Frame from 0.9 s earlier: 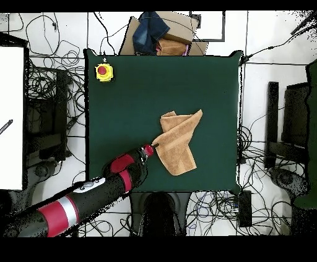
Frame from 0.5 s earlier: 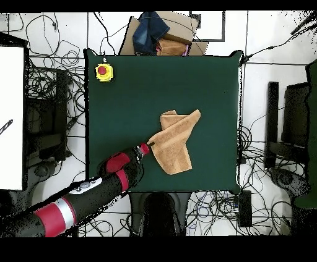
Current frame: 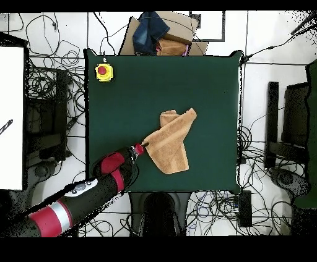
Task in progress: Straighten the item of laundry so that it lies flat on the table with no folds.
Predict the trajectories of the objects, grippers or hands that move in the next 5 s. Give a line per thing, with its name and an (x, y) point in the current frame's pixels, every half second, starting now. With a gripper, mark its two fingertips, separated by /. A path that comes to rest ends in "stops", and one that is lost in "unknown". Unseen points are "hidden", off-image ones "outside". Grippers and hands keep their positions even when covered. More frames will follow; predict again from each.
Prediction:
tan towel: (169, 142) (163, 142) (158, 141) (154, 140) (151, 139) (148, 138) (143, 137) (136, 134) (133, 134) (137, 135) (139, 135)
gripper: (149, 143)/(149, 143) (139, 147)/(139, 147) (133, 148)/(133, 148) (126, 146)/(126, 146) (121, 147)/(121, 147) (117, 148)/(117, 148) (111, 149)/(111, 149) (100, 144)/(100, 144) (97, 142)/(97, 142) (113, 145)/(113, 145) (117, 152)/(117, 152)

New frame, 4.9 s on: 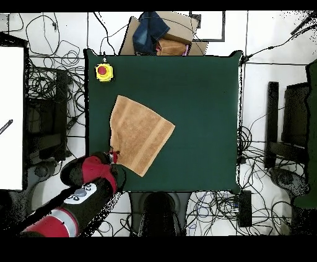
tan towel: (139, 135) (138, 135) (137, 136) (135, 138) (134, 138) (134, 139) (132, 140) stops
gripper: (118, 151)/(118, 151) (113, 154)/(113, 154) (113, 155)/(113, 155) (106, 156)/(106, 156) (105, 158)/(105, 158) (107, 158)/(107, 158) (101, 159)/(101, 159) (95, 155)/(95, 155) stops

